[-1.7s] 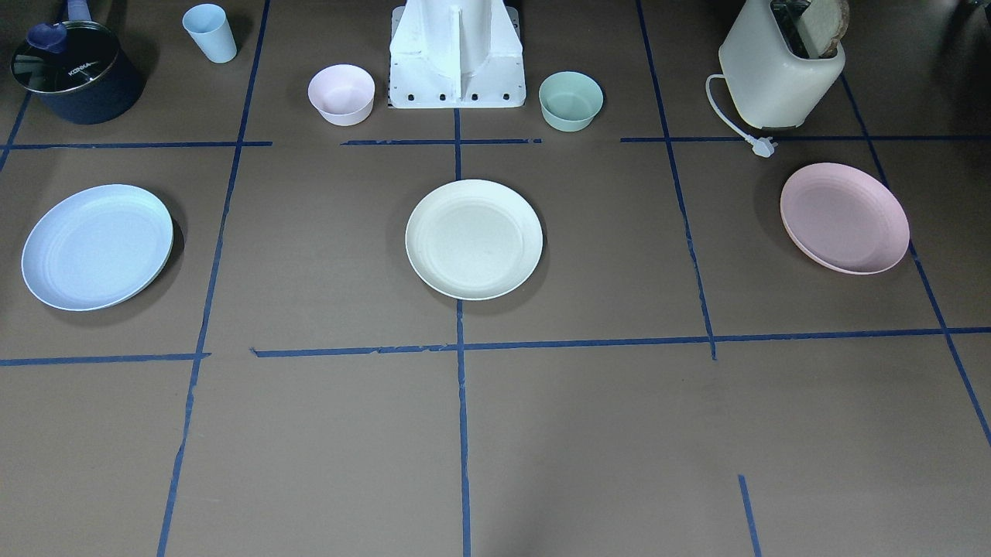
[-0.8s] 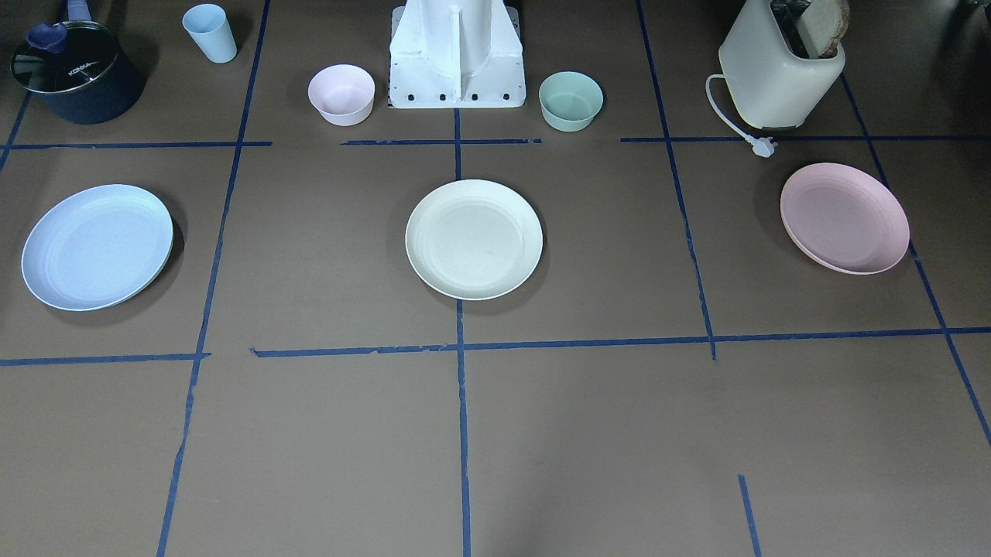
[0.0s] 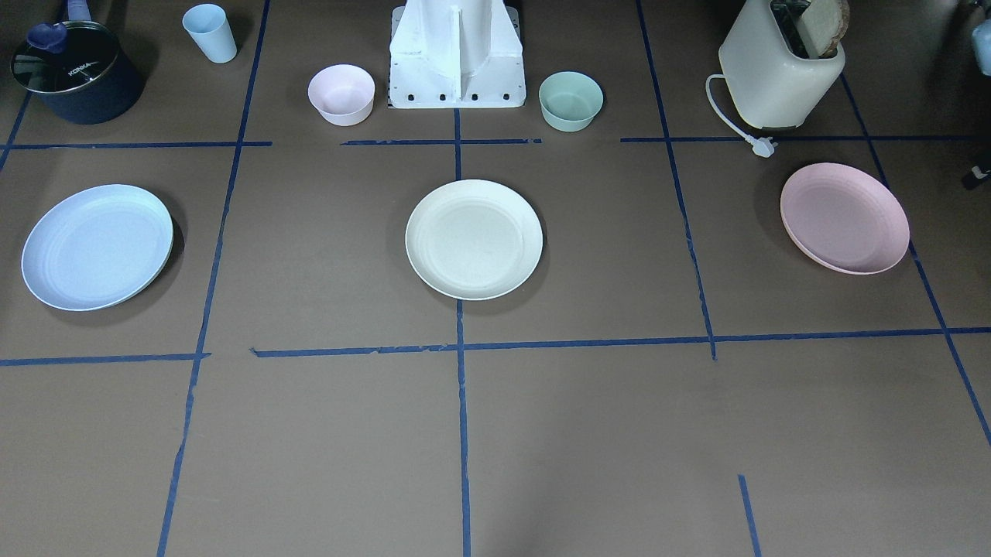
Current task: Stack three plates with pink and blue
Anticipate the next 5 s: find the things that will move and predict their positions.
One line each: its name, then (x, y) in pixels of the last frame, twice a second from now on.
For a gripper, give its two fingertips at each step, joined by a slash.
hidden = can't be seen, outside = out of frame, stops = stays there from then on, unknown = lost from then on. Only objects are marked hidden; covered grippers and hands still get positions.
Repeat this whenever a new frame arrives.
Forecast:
pink plate: (844, 218) (844, 218) (844, 218) (841, 218) (836, 218) (812, 219) (721, 221) (631, 223) (533, 226) (481, 231) (474, 237)
robot's left gripper: outside/(965, 187) (940, 207)/(900, 209) (912, 211)/(873, 214) (891, 215)/(874, 215) (879, 208)/(877, 208) (888, 205)/(887, 205) (835, 197)/(833, 197) (655, 195)/(653, 196) (558, 193)/(556, 193) (537, 202)/(535, 203) (554, 183)/(523, 189)

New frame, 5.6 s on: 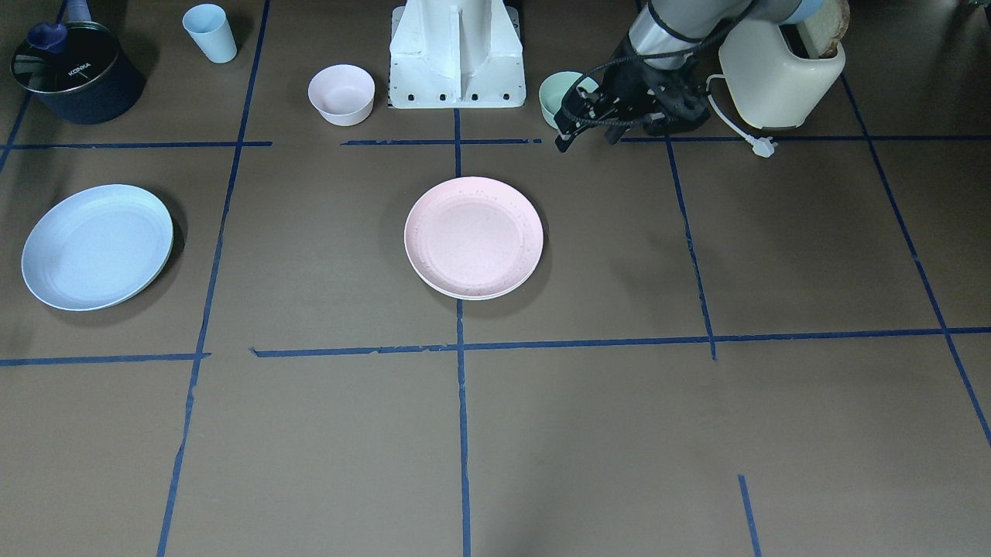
light blue plate: (98, 246) (98, 246) (98, 246) (99, 246) (104, 243) (110, 241) (156, 244) (224, 251) (292, 257) (358, 242) (424, 222)
robot's left gripper: (605, 143)/(559, 150) (628, 119)/(578, 125) (638, 118)/(588, 124) (642, 120)/(592, 126) (642, 120)/(593, 127) (654, 124)/(604, 132) (719, 148)/(664, 152) (808, 192)/(747, 192) (904, 227)/(840, 222) (966, 244)/(903, 236) (983, 259)/(920, 250)
robot's right gripper: outside (9, 249)/outside (37, 250)/outside (47, 248)/(7, 252) (40, 250)/(30, 252) (47, 243)/(44, 243) (56, 229)/(53, 230) (98, 246)/(95, 247) (208, 261)/(206, 262) (352, 233)/(350, 233) (393, 214)/(390, 214)

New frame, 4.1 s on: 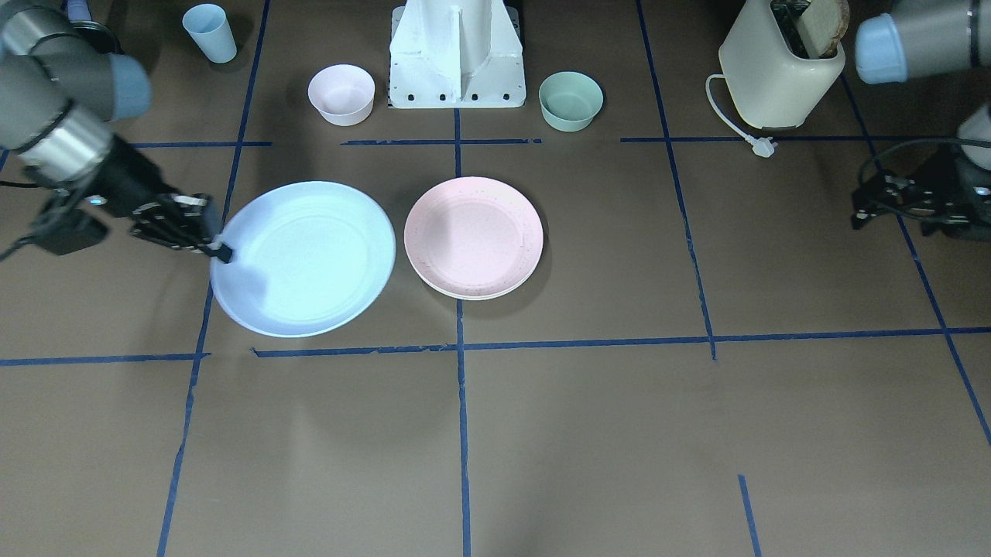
light blue plate: (304, 258) (369, 239) (434, 219) (470, 213) (472, 223) (474, 233) stops
robot's left gripper: (919, 231)/(855, 225) (970, 247)/(907, 239) (983, 259)/(921, 251) (983, 259)/(921, 250) (984, 259)/(922, 250) outside/(940, 248) outside outside outside stops
robot's right gripper: (233, 259)/(230, 260) (367, 227)/(364, 228) (395, 213)/(392, 213) (409, 209)/(406, 210) (417, 211)/(401, 214) (392, 225)/(339, 233) (273, 254)/(209, 267) (105, 265)/(34, 283) outside outside outside

